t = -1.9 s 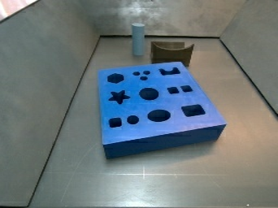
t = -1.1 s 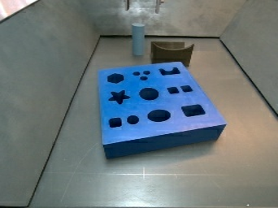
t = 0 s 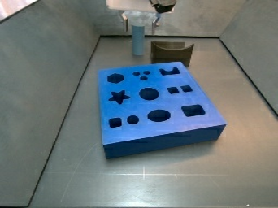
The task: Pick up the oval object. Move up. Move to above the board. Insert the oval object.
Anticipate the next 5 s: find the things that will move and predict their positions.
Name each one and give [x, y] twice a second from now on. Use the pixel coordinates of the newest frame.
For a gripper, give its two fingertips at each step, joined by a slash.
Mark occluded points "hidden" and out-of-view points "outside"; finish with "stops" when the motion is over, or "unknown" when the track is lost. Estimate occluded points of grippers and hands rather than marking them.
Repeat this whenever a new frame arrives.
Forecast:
light blue oval peg: [138, 40] [140, 40] [139, 40] [139, 37] [140, 27] [139, 9] [137, 1] [134, 1] [134, 0] [142, 1] [151, 2]
gripper: [153, 34]/[129, 32] [147, 33]/[136, 32] [147, 33]/[136, 32] [146, 32]/[135, 31] [147, 17]/[135, 16] outside outside outside outside outside outside

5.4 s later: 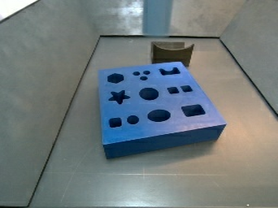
light blue oval peg: [157, 2] [165, 48] [163, 57] [161, 58] [167, 71] [169, 84] [161, 91] [159, 92] [157, 98] [155, 103] [157, 105]
gripper: outside [178, 29]/[154, 32] [175, 38]/[150, 44] [172, 41]/[149, 47] [178, 55]/[156, 62] [177, 69]/[157, 76] [170, 75]/[151, 82] [168, 78]/[149, 84] [166, 84]/[147, 90] [164, 89]/[145, 95] [164, 90]/[146, 97]

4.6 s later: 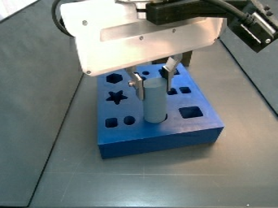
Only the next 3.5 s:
light blue oval peg: [155, 104] [158, 106] [161, 109] [161, 111] [161, 111] [159, 113] [158, 114] [158, 115]
gripper: [164, 90]/[145, 96] [166, 91]/[148, 98] [170, 98]/[154, 105] [169, 98]/[152, 106] [169, 99]/[152, 106] [167, 100]/[150, 107] [166, 103]/[149, 110] [166, 103]/[149, 110]

